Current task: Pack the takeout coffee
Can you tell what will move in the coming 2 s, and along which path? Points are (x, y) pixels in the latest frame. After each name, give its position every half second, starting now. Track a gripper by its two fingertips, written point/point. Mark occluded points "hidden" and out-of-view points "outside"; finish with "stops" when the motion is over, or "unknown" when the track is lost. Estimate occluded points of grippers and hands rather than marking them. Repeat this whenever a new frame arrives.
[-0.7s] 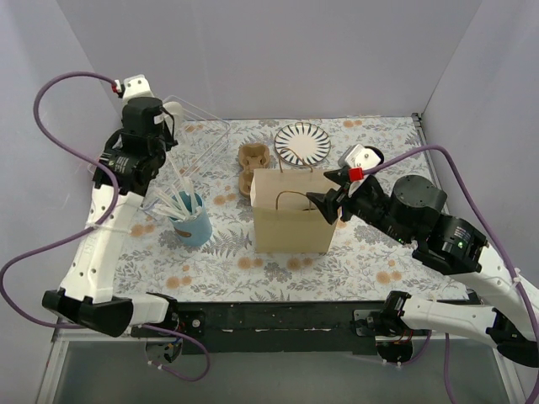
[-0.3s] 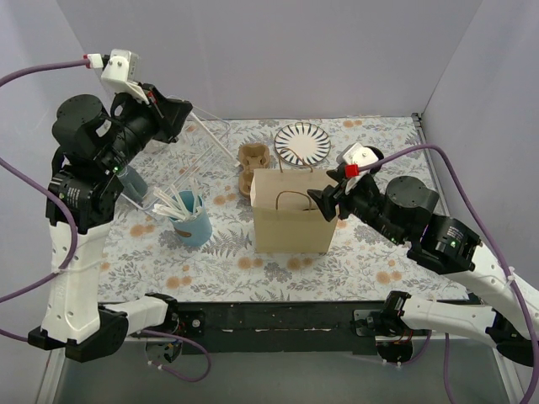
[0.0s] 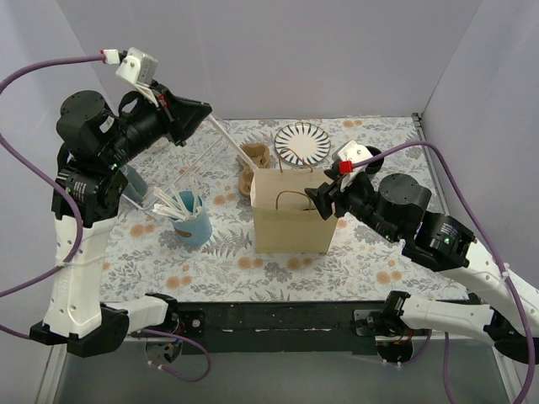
white wrapped straw: (231, 141) (255, 183) (271, 196) (280, 205) (280, 205)
robot's left gripper: (209, 106)/(210, 107) (237, 150)/(240, 152) (225, 151)/(246, 161) (217, 165)/(237, 179) (219, 164)/(238, 178)
robot's right gripper: (305, 188)/(323, 171) (311, 191)/(334, 175) (315, 196)/(346, 183) (317, 191)/(348, 183) (318, 192)/(347, 184)

